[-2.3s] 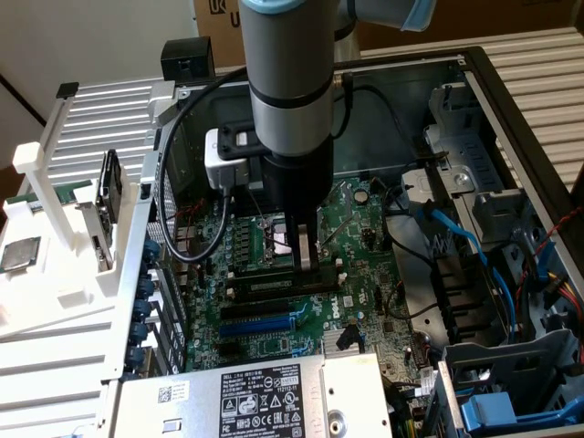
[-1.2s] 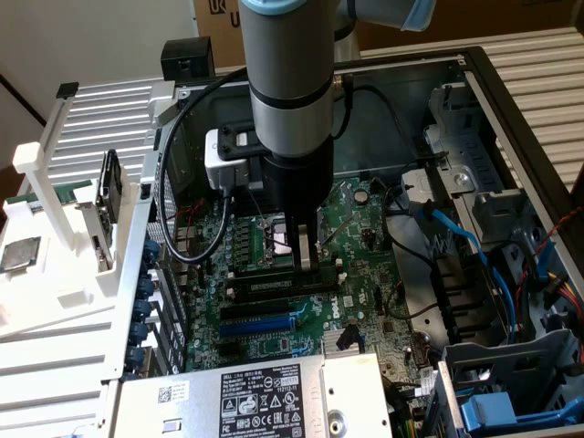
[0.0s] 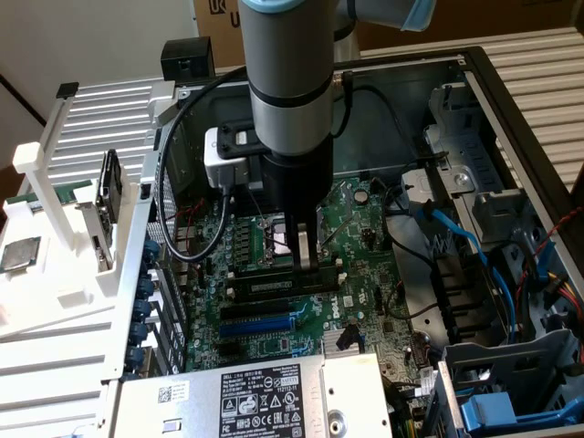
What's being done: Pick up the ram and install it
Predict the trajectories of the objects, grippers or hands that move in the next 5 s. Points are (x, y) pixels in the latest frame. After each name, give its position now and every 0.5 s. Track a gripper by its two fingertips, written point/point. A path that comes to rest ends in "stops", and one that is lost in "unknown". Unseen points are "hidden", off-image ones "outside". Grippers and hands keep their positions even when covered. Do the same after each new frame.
robot gripper: (307, 280)/(305, 271) (304, 274)/(303, 265) (304, 272)/(303, 263) (304, 272)/(303, 263) (304, 271)/(303, 263) (304, 271)/(303, 264) (304, 269)/(303, 265) (302, 269)/(302, 266) (301, 269)/(300, 266) (298, 268)/(297, 266) (296, 267)/(295, 265)

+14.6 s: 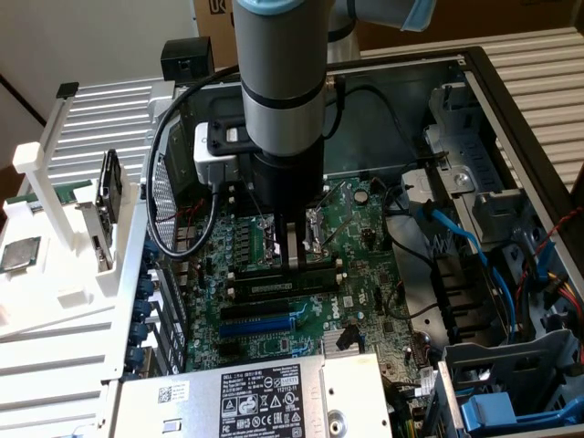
robot gripper: (294, 276)/(293, 274) (293, 276)/(292, 274) (293, 276)/(292, 273) (292, 274)/(292, 271) (292, 271)/(291, 269) (291, 270)/(290, 268) (288, 271)/(287, 268) (285, 271)/(284, 268) (278, 270)/(278, 268) (272, 270)/(271, 267) (266, 269)/(266, 266)

